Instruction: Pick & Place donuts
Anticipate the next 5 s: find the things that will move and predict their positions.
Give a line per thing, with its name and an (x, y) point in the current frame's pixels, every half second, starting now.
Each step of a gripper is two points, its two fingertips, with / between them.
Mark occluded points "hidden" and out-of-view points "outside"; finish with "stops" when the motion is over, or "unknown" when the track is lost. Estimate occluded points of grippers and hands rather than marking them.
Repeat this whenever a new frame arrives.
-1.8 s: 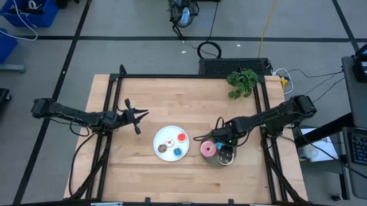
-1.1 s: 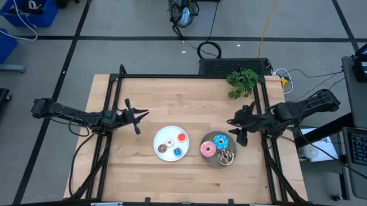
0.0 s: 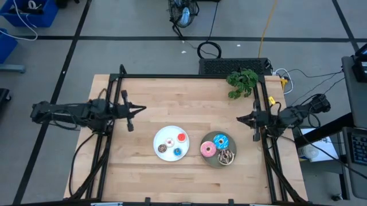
robot's left gripper: (148, 106)/(148, 106) (134, 108)/(134, 108) (142, 114)/(142, 114) (145, 116)/(145, 116) (145, 117)/(145, 117) stops
robot's right gripper: (238, 118)/(238, 118) (240, 121)/(240, 121) (234, 125)/(234, 125) (231, 124)/(231, 124) stops

